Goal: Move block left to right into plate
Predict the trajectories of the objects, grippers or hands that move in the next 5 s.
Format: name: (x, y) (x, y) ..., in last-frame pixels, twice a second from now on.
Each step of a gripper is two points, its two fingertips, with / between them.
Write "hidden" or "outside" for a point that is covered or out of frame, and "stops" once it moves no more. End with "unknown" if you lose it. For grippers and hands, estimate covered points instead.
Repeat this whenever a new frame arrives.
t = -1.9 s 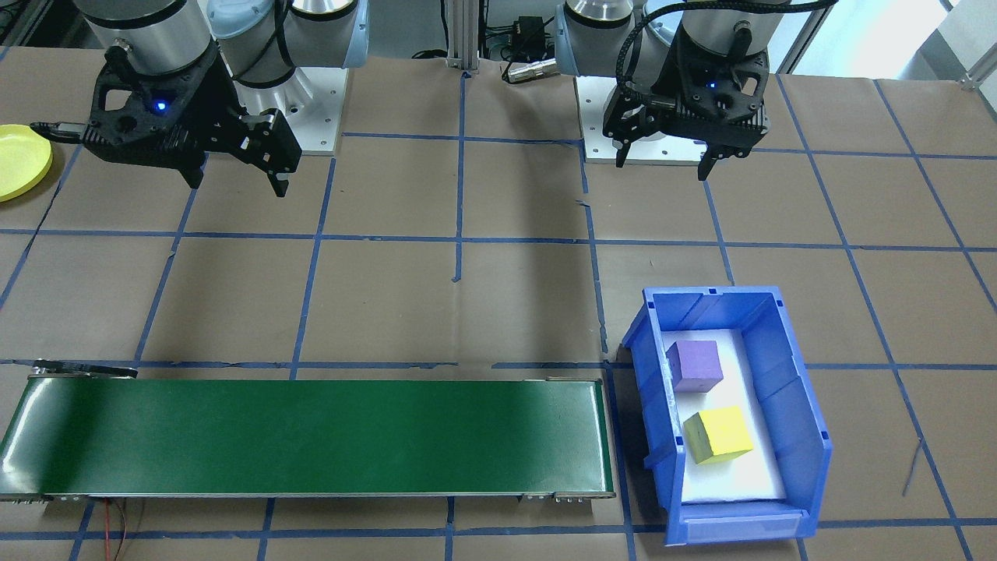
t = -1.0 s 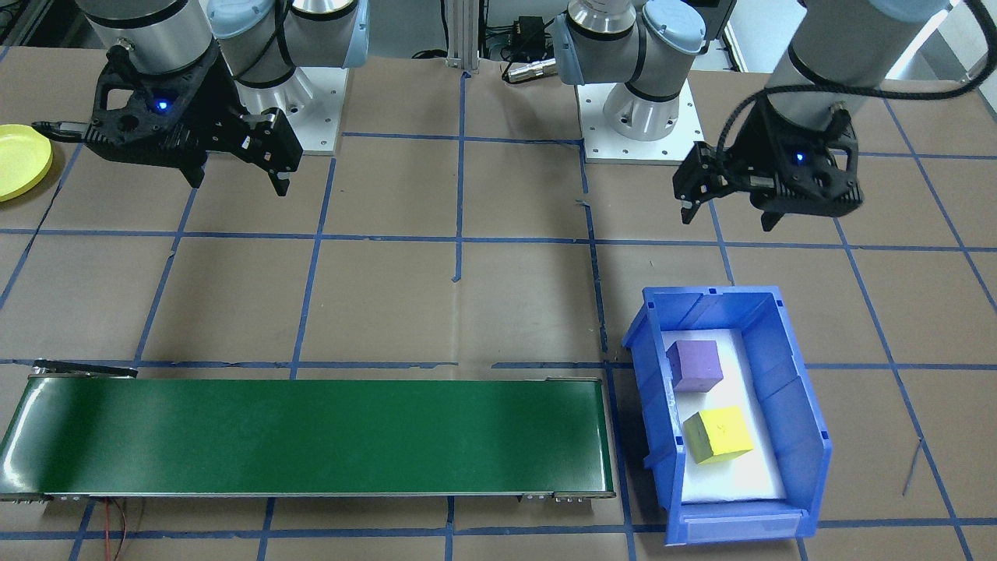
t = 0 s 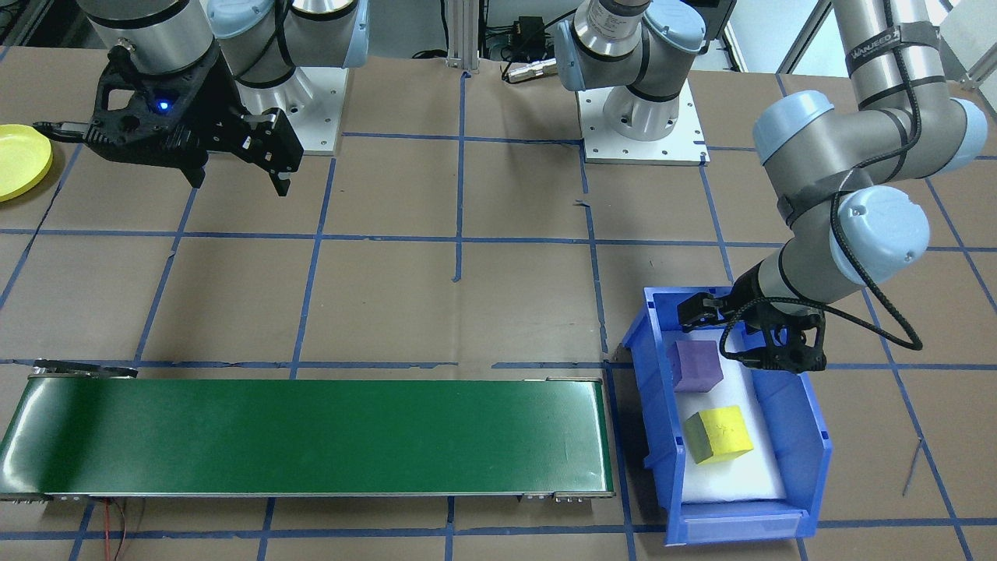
purple block: (695, 366) (696, 367) (697, 369) (699, 370) (702, 371) (703, 371) (703, 371) (702, 368) (695, 347) (679, 336) (620, 374)
robot's left gripper: (746, 329)/(687, 328) (735, 338)/(678, 337) (735, 361)/(682, 360) (717, 366)/(682, 366) (734, 367)/(678, 366) (742, 362)/(684, 361) (721, 362)/(682, 361) (711, 367)/(693, 367) (756, 336)/(733, 336) (682, 324)/(658, 319) (588, 382)/(566, 377)

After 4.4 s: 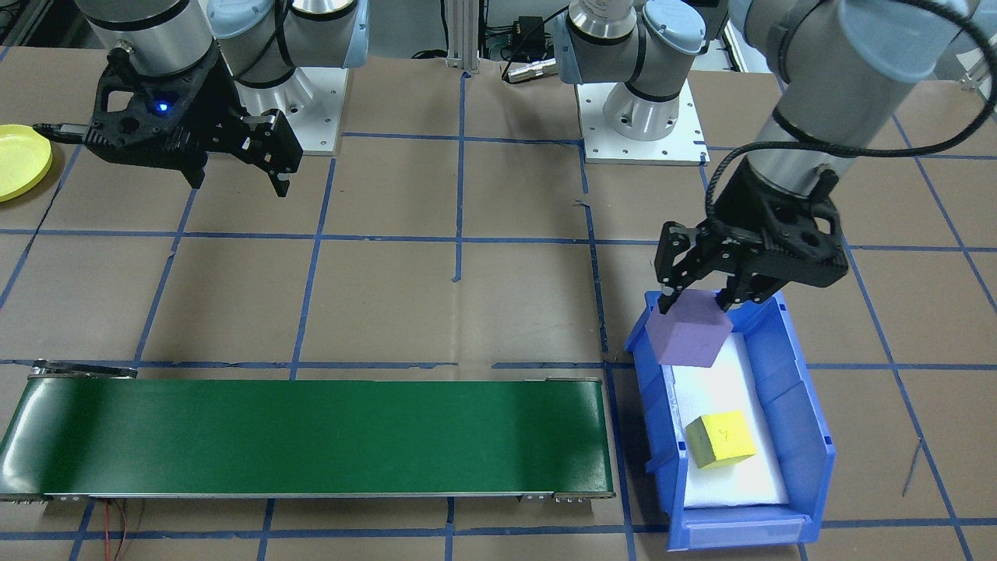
purple block: (690, 329) (631, 367) (571, 405) (520, 433) (494, 433) (469, 433) (443, 433) (418, 433) (392, 433) (366, 433) (340, 433)
yellow block: (721, 439) (721, 439) (721, 439) (721, 439) (721, 439) (721, 439) (721, 439) (721, 439) (726, 442) (722, 442) (659, 423)
robot's left gripper: (703, 319)/(678, 314) (602, 370)/(579, 365) (582, 416)/(519, 402) (606, 404)/(538, 392) (716, 413)/(646, 405) (775, 429)/(712, 427) (773, 440)/(714, 441) (764, 439)/(708, 444) (736, 442)/(714, 443) (747, 447)/(728, 448) (750, 416)/(727, 415)
robot's right gripper: (282, 190)/(203, 182) (282, 190)/(203, 182) (282, 190)/(203, 182) (282, 190)/(203, 182) (282, 188)/(203, 181) (282, 188)/(204, 180) (282, 188)/(204, 180) (280, 191)/(202, 183) (282, 206)/(204, 199) (296, 286)/(224, 279) (275, 317)/(209, 307)

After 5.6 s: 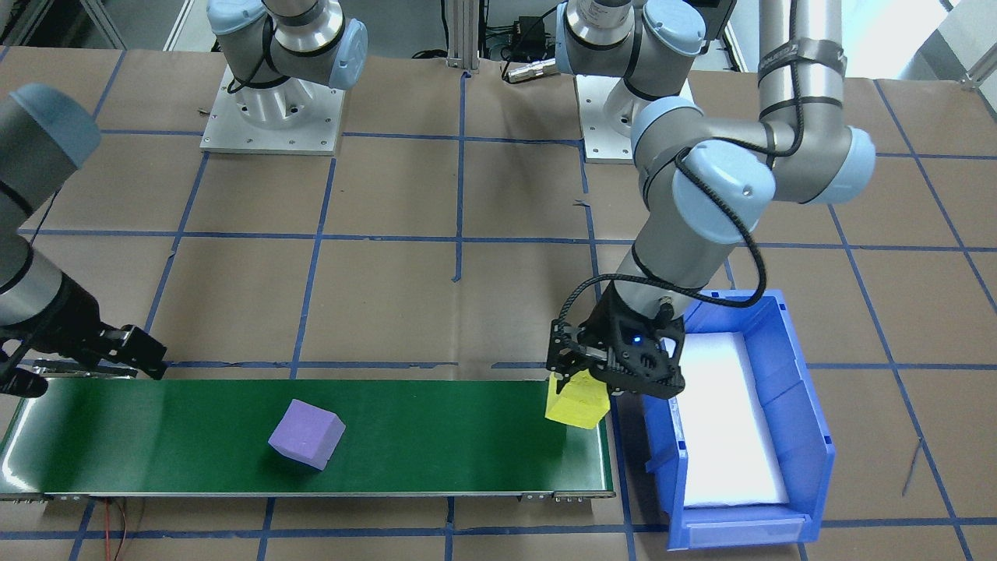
purple block: (307, 433) (281, 433) (256, 433) (231, 433) (206, 433) (180, 433) (155, 433) (127, 432) (81, 424) (35, 416) hidden
yellow block: (578, 399) (545, 403) (511, 407) (486, 408) (462, 408) (439, 408) (414, 408) (390, 408) (364, 408) (338, 408) (313, 408)
robot's left gripper: (598, 400)/(564, 391) (572, 416)/(511, 396) (622, 353)/(553, 337) (710, 219)/(637, 211) (729, 174)/(655, 169) (726, 166)/(654, 161) stops
robot's right gripper: (165, 372)/(104, 363) (138, 407)/(81, 396) (138, 409)/(81, 398) (135, 411)/(79, 399) (134, 411)/(77, 399) (140, 420)/(88, 405) (149, 433)/(103, 409) (155, 445)/(111, 421) (137, 437)/(121, 428) (90, 422)/(74, 415) outside

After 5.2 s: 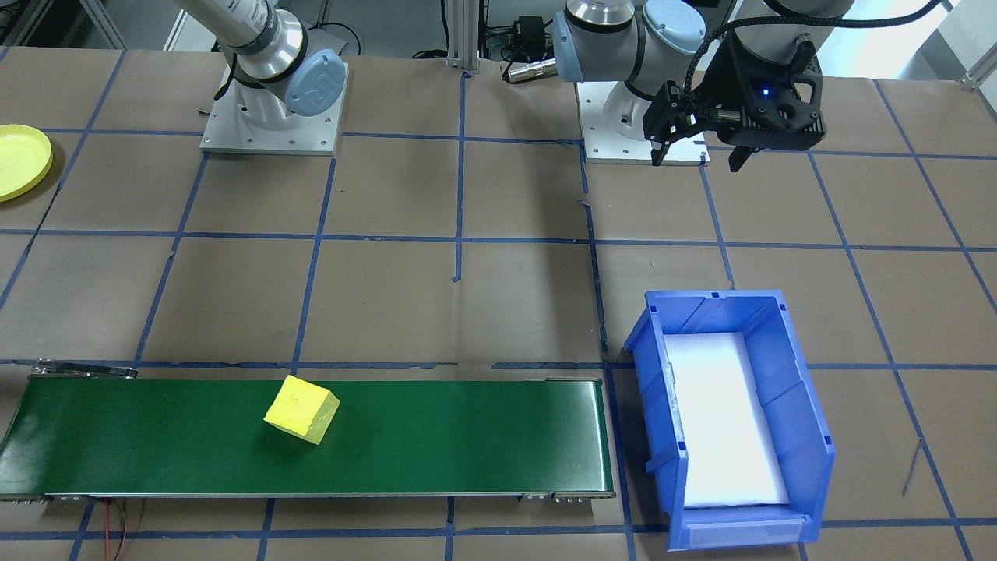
yellow block: (302, 408) (277, 409) (251, 409) (225, 410) (199, 410) (174, 410) (152, 410) (140, 410) (127, 409) (63, 350) (3, 288)
robot's right gripper: outside outside outside outside outside (62, 398)/outside (148, 424)/(85, 412) (171, 433)/(114, 421) (153, 422)/(133, 417) (92, 401)/(70, 396) (8, 293)/outside

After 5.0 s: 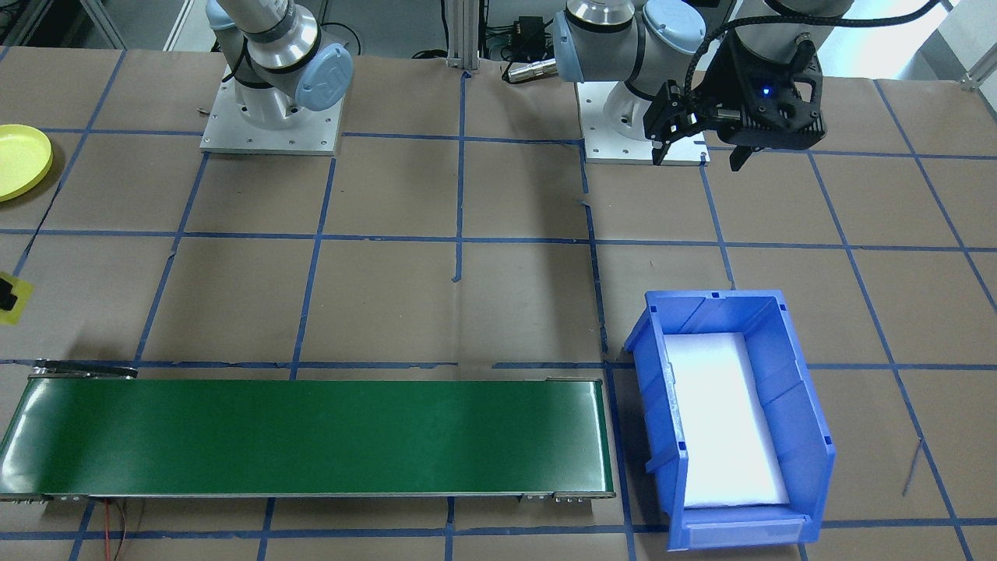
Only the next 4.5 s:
yellow block: (3, 296) (0, 189) (0, 175) stops
robot's right gripper: (11, 304)/outside (0, 196)/outside outside outside outside outside outside (127, 174)/(47, 167) (271, 178)/(195, 162) (286, 199)/(205, 187)

